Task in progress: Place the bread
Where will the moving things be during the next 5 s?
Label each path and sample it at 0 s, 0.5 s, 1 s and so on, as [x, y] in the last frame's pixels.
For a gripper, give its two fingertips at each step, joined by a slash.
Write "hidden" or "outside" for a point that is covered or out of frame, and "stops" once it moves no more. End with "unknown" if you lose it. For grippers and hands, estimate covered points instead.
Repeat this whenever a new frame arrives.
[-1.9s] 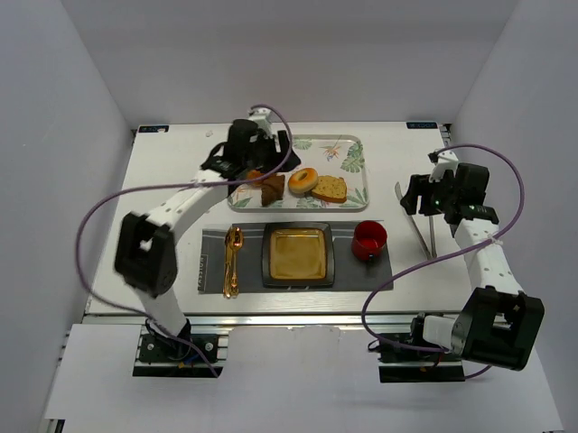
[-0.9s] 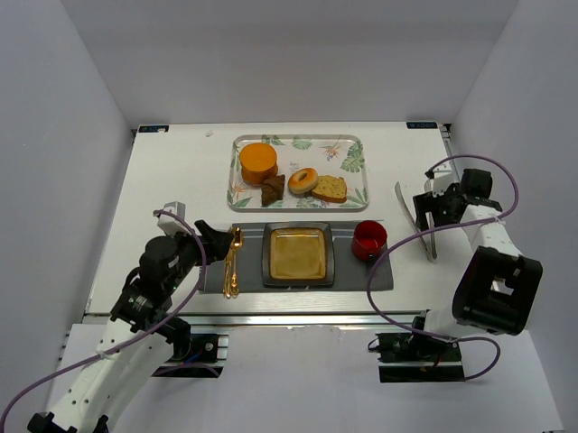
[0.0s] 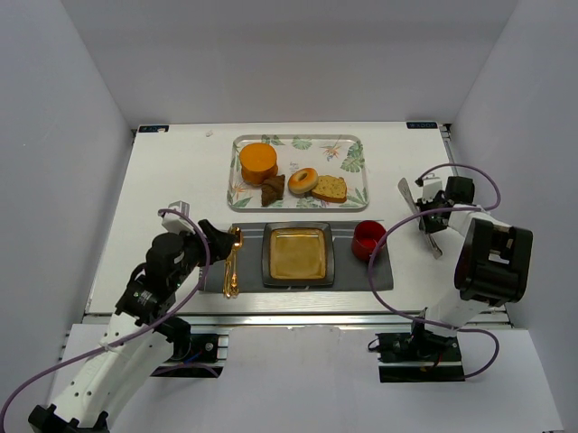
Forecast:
metal tongs: [420, 216] [377, 173] [352, 172] [338, 176] [337, 178] [339, 176] [342, 211] [339, 238] [327, 207] [313, 192] [304, 193]
golden bagel: [303, 180] [303, 180] [303, 180] [303, 180] [303, 180] [303, 174] [298, 215] [294, 254] stops
robot's right gripper: [423, 226]/[423, 226] [382, 183]/[389, 179] [345, 185]/[352, 178] [339, 186]/[351, 181] [338, 186]/[346, 185] [341, 185]/[345, 184] [344, 209]/[347, 207] [346, 252]/[352, 243] [335, 213]/[342, 206] [311, 203]/[322, 197] [306, 203]/[319, 197]

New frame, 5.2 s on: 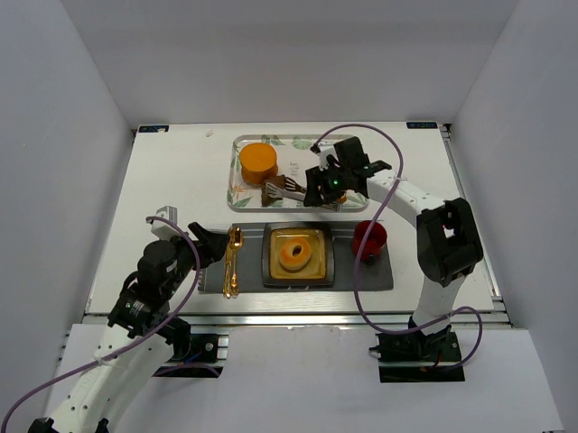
metal tongs: [303, 193] [302, 192] [325, 216] [340, 246] [342, 249] [340, 249] [338, 251] [337, 249] [337, 245] [338, 241] [343, 208]
brown croissant: [273, 189] [272, 188] [282, 206] [294, 240] [294, 244] [292, 246] [292, 249] [301, 248] [316, 241] [316, 253] [317, 255]
robot's right gripper: [305, 203]/[317, 198] [305, 201]/[314, 198] [329, 219]/[336, 212] [347, 257]/[353, 247] [349, 259]/[354, 248] [348, 260]/[353, 249] [345, 265]/[351, 253] [344, 263]/[352, 246] [344, 258]/[352, 243] [345, 255]/[353, 241] [347, 220]/[356, 210]

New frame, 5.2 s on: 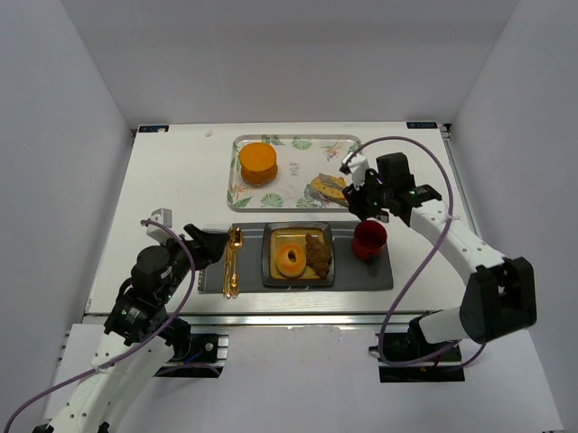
metal tongs: [345, 197] [349, 195] [349, 197] [338, 217] [327, 237] [326, 252] [327, 256] [341, 233] [359, 201] [388, 206] [415, 211]
seeded bread slice: [329, 189] [329, 187] [326, 190] [309, 211] [293, 233] [292, 244] stops
robot's right gripper: [350, 210]/[359, 200] [353, 203]/[360, 194] [354, 195]/[356, 191] [352, 200]/[354, 196] [341, 239]/[342, 234] [337, 256]/[337, 248] [339, 264]/[339, 250] [335, 256]/[336, 243] [363, 210]/[367, 205] [417, 209]/[425, 209] [412, 222]/[436, 221]

